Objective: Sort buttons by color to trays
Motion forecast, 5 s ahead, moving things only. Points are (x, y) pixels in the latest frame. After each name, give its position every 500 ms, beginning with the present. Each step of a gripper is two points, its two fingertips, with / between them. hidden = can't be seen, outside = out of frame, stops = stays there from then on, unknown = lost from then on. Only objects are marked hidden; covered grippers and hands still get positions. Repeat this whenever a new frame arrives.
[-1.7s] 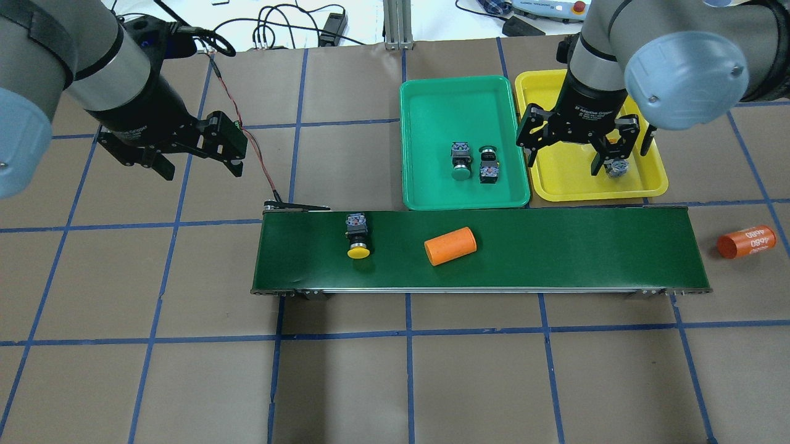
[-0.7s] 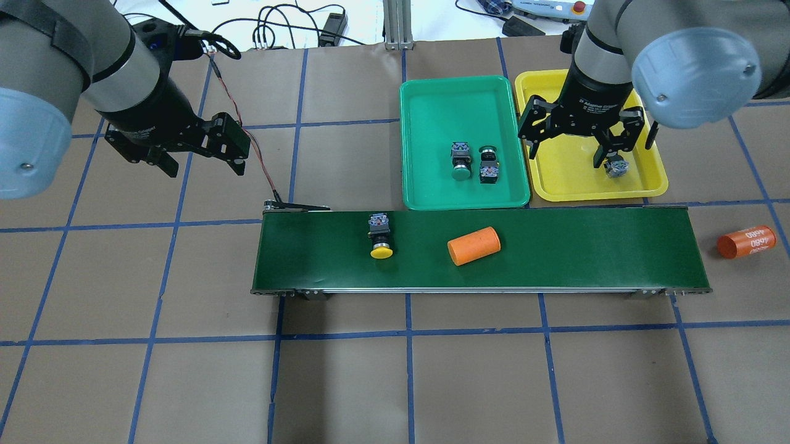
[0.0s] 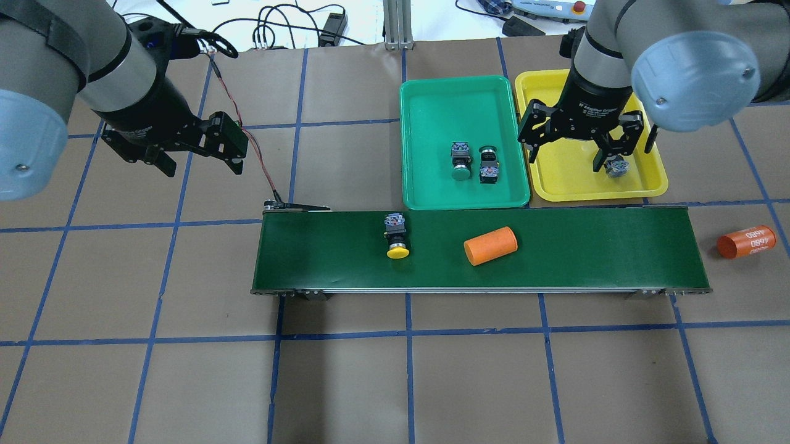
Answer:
yellow push button: (396, 236) (408, 236) (418, 236) (429, 236) (439, 236) (450, 236) (461, 236) (471, 236) (481, 236) (500, 212) (519, 187)
plain orange cylinder: (490, 245) (502, 245) (513, 245) (524, 245) (536, 245) (546, 245) (557, 244) (568, 244) (579, 244) (590, 244) (601, 244)
robot's left gripper: (177, 171)/(238, 169) (175, 173)/(236, 171) (166, 174)/(228, 172) (158, 162)/(221, 160) (159, 154)/(222, 152) stops
robot's right gripper: (534, 159)/(593, 167) (535, 159)/(593, 167) (535, 161)/(593, 169) (534, 161)/(591, 169) (531, 165)/(589, 173) (523, 179)/(579, 187) (494, 193)/(546, 198) (467, 200)/(516, 206) (462, 215)/(509, 221) (476, 229)/(503, 232) (491, 215)/(513, 217)

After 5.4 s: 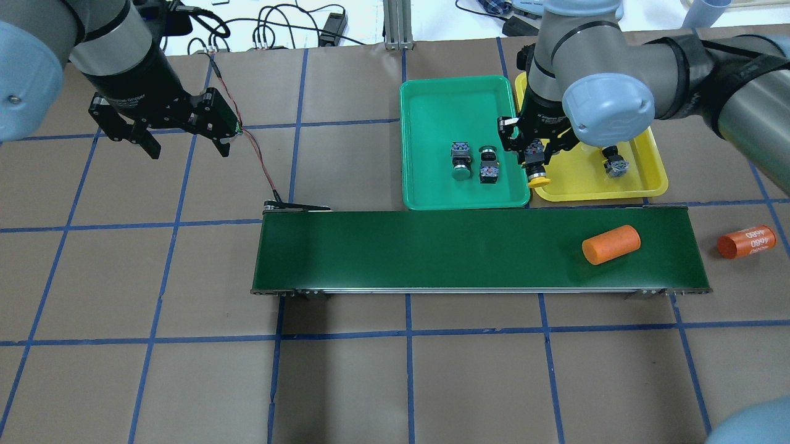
yellow push button: (536, 165) (551, 157) (566, 149) stops
plain orange cylinder: (611, 244) (621, 244) (632, 244) (643, 244) (655, 243) (667, 243) (679, 243) (691, 244) (704, 244) (703, 231) (701, 218)
robot's right gripper: (521, 161)/(544, 161) (551, 139)/(572, 138) (555, 139)/(593, 136) (566, 130)/(615, 126) (575, 134)/(632, 132) (590, 151)/(658, 153) (597, 174)/(671, 179) (595, 179)/(668, 184) (580, 189)/(652, 192) (577, 189)/(648, 191) (583, 189)/(656, 190)

